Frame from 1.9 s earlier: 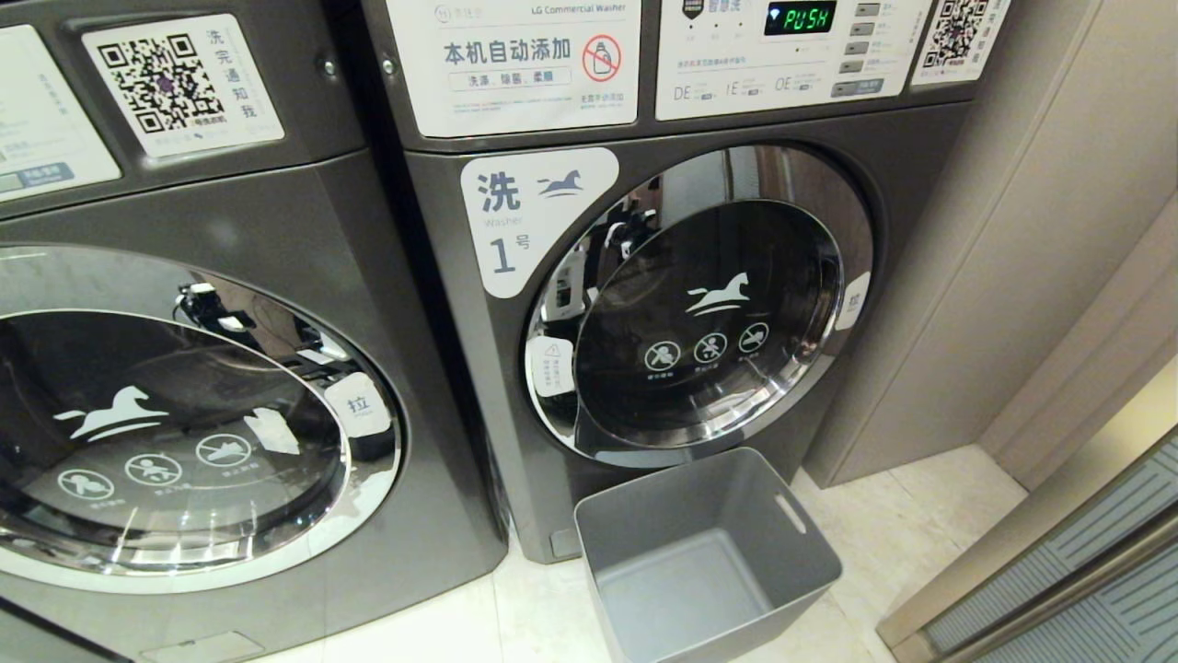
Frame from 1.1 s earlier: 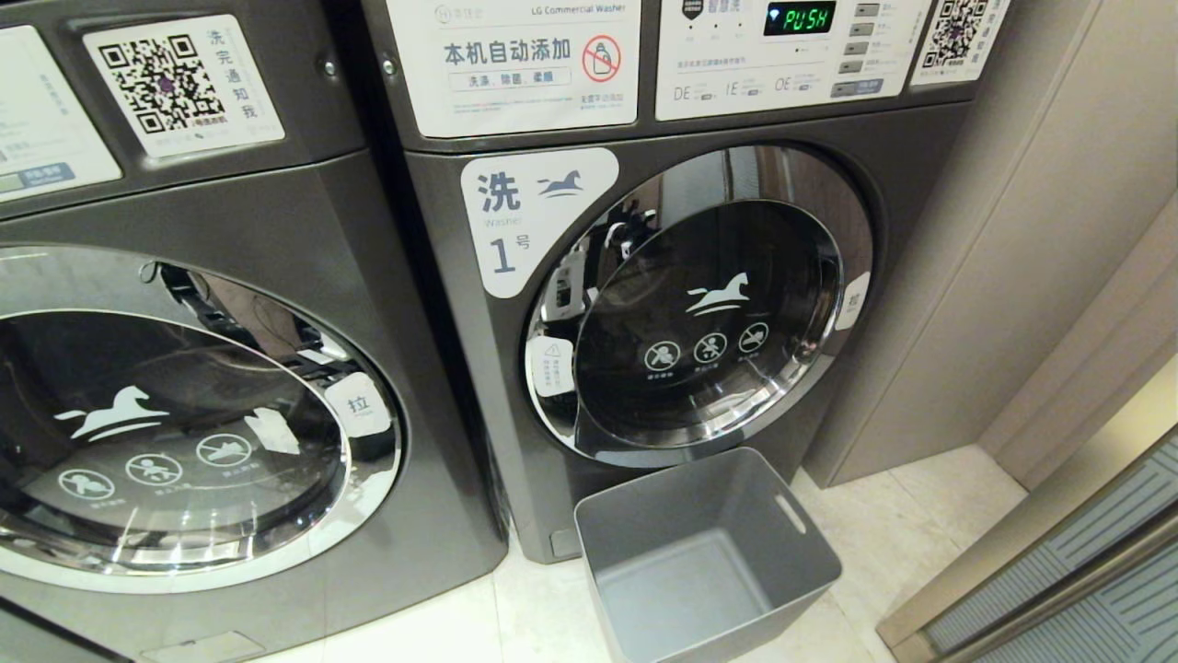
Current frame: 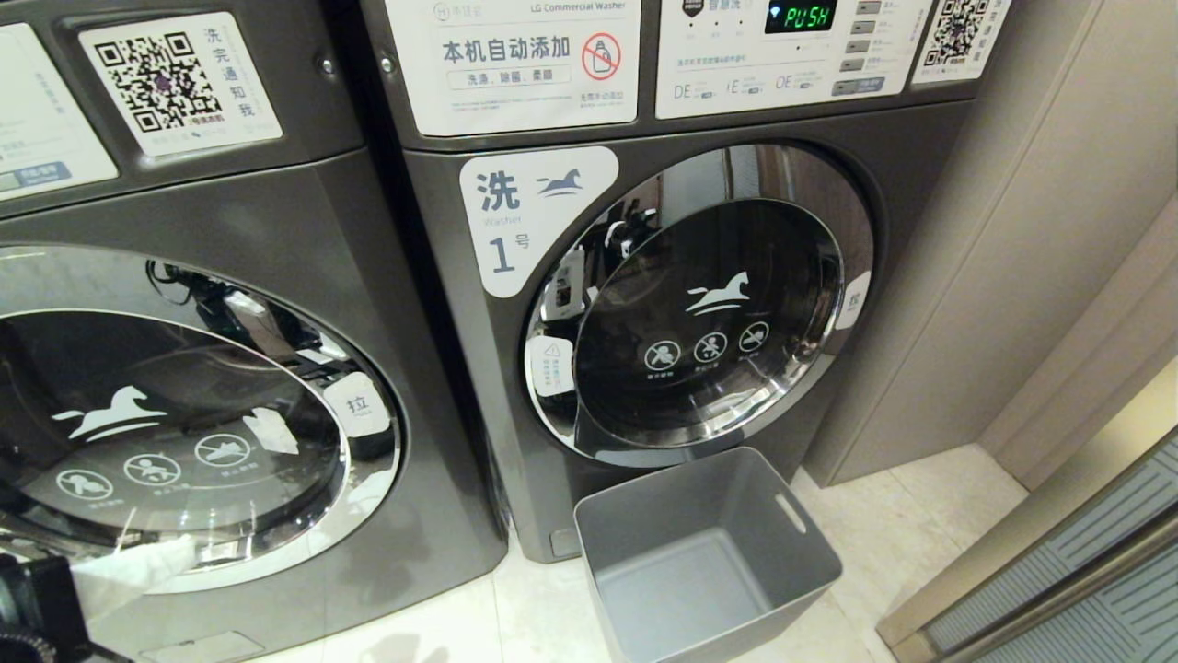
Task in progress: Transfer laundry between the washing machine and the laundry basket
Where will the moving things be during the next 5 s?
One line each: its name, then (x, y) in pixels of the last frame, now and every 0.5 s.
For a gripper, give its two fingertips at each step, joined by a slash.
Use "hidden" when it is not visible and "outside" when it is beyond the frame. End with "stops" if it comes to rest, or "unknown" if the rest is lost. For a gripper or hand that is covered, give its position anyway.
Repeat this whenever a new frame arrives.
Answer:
left gripper: (191, 543)/(193, 558) (231, 523)/(233, 536) (287, 489)/(290, 501) (311, 476)/(315, 487) (320, 473)/(324, 484) (328, 455)/(332, 466) (333, 460)/(337, 471) (349, 448)/(352, 458) (364, 435)/(368, 444) (370, 422)/(374, 431) (366, 420)/(370, 429)

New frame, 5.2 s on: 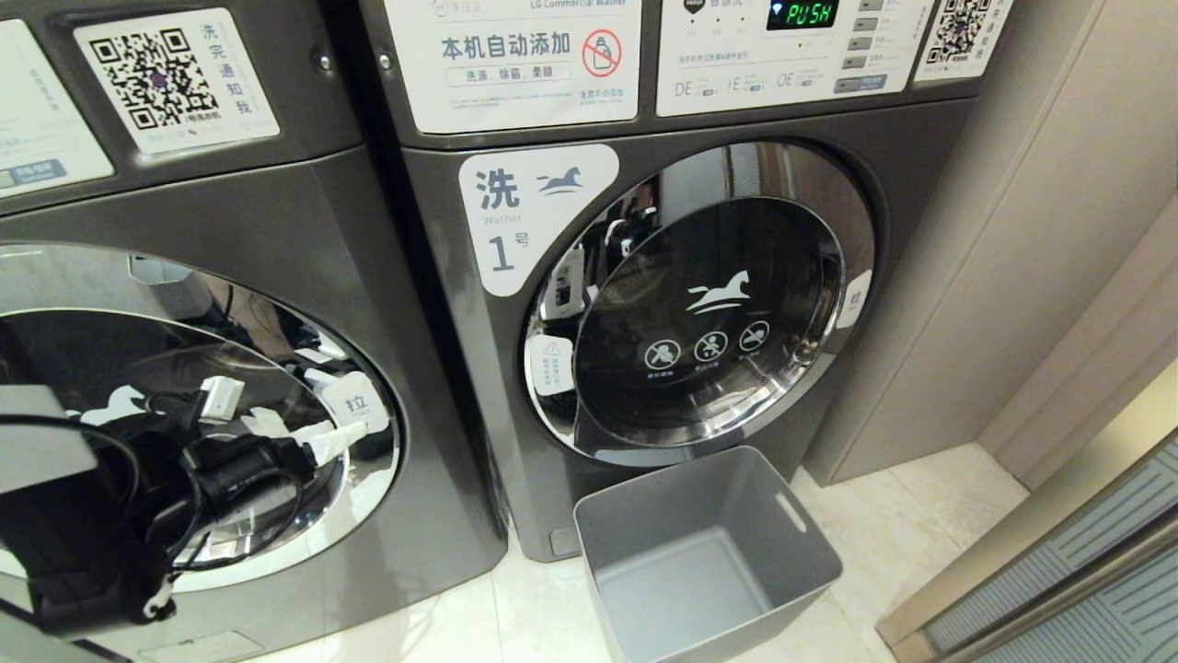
left gripper: (363, 424)/(366, 433) (363, 421)/(366, 430) (364, 418)/(367, 427) (371, 416)/(375, 426) (379, 415)/(383, 424) (385, 415)/(388, 424) (385, 416)/(388, 425) (383, 416)/(386, 425) (375, 414)/(379, 423) (364, 411)/(368, 420) (364, 411)/(368, 420)

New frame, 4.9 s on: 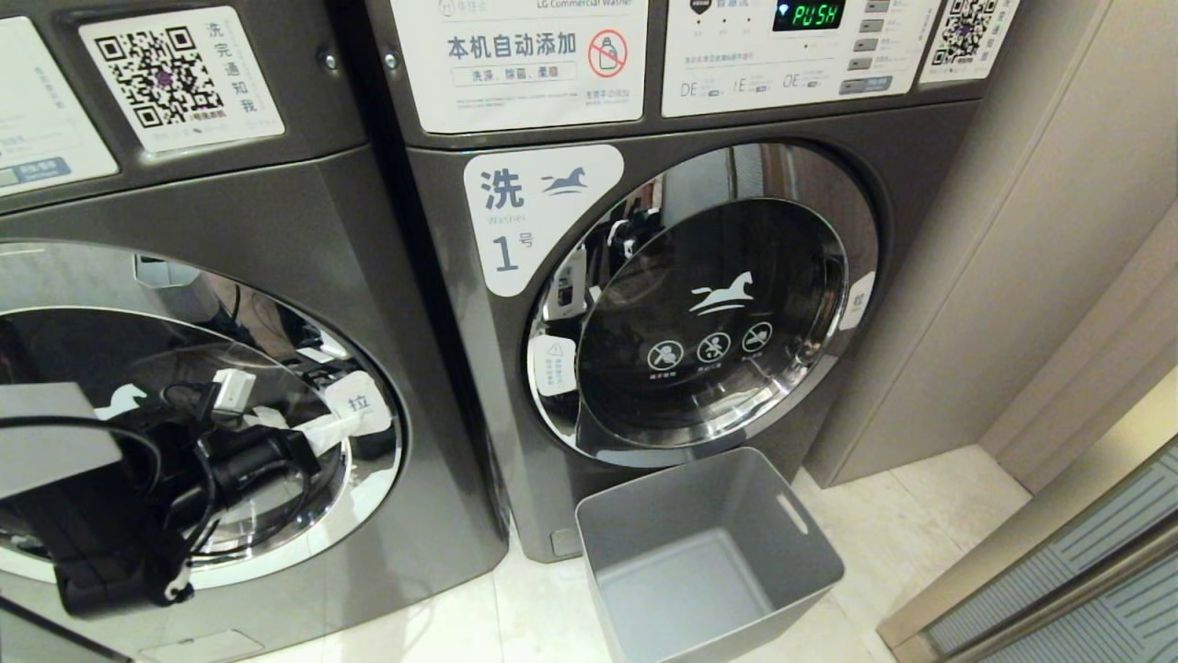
round glass washer door: (169, 418) (169, 418) (168, 419) (165, 424) (164, 435) (162, 437) (161, 438) (160, 437) (158, 436) (122, 494) (85, 552)
left gripper: (364, 411)/(368, 420) (364, 411)/(368, 420) (362, 416)/(365, 426) (358, 423)/(362, 432) (355, 447)/(359, 456) (352, 453)/(356, 462) (309, 450)/(327, 455) (245, 443)/(284, 441) (180, 436)/(241, 427) outside outside

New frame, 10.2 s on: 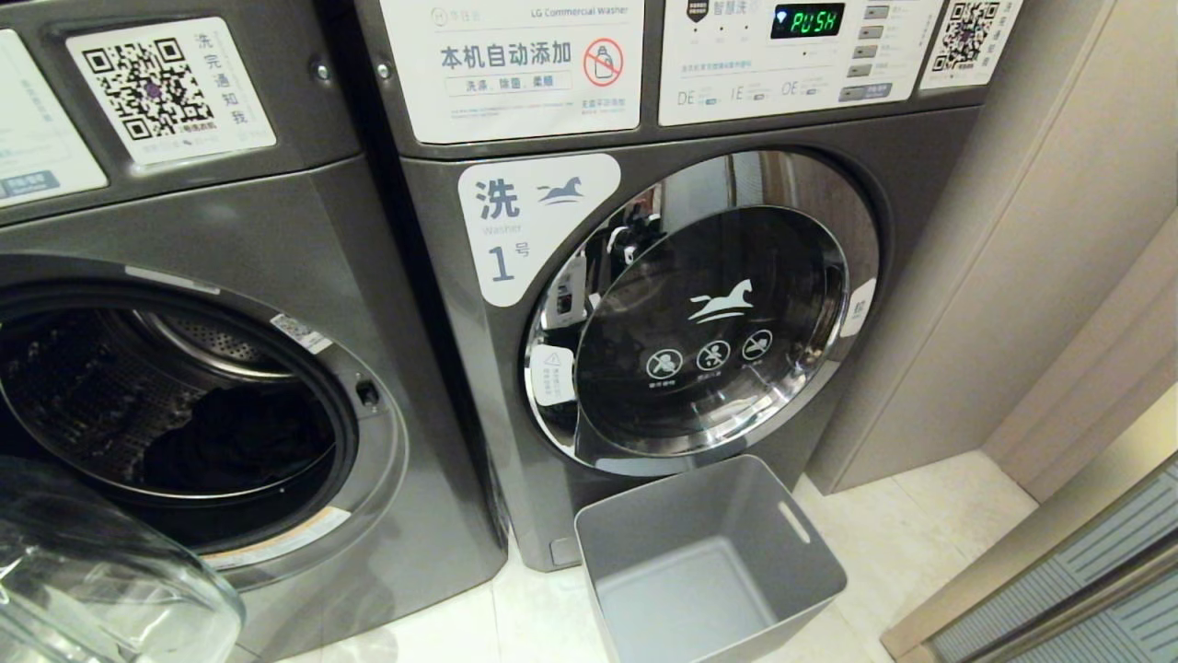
round glass washer door: (64, 589) (74, 579) (101, 549) (101, 549) (101, 549) (101, 549) (101, 549) (101, 549) (93, 555) (82, 562) (71, 570)

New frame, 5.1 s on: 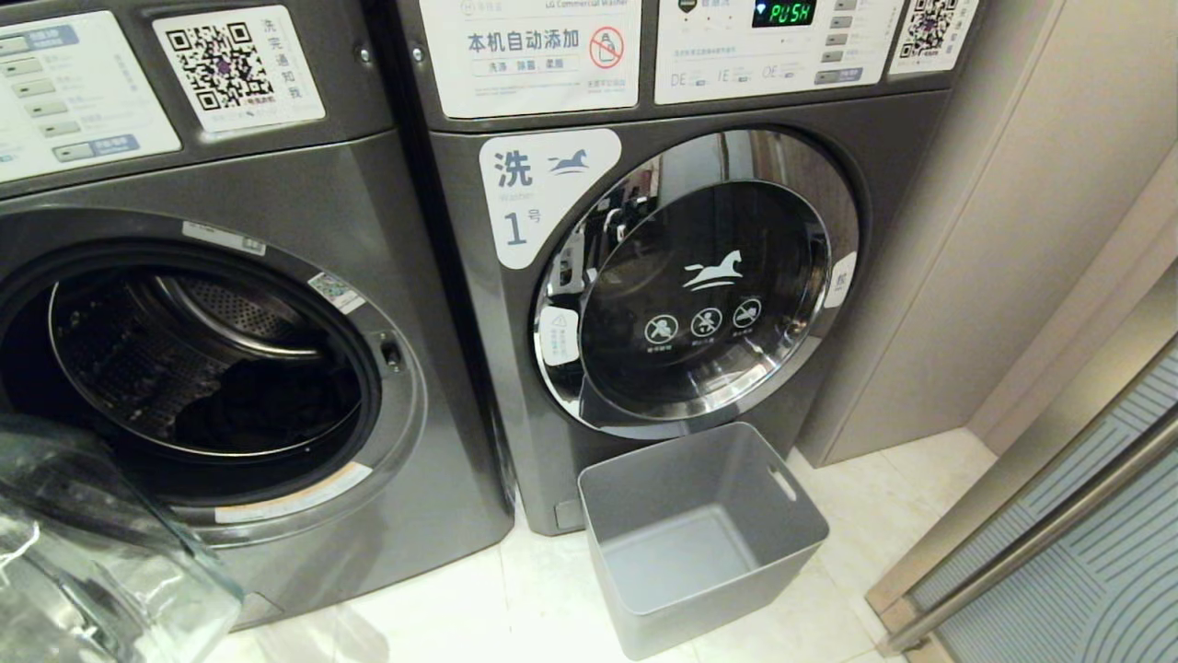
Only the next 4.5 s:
round glass washer door: (70, 571) (63, 576) (55, 581) (42, 589) (29, 596) (19, 602) (12, 604) stops

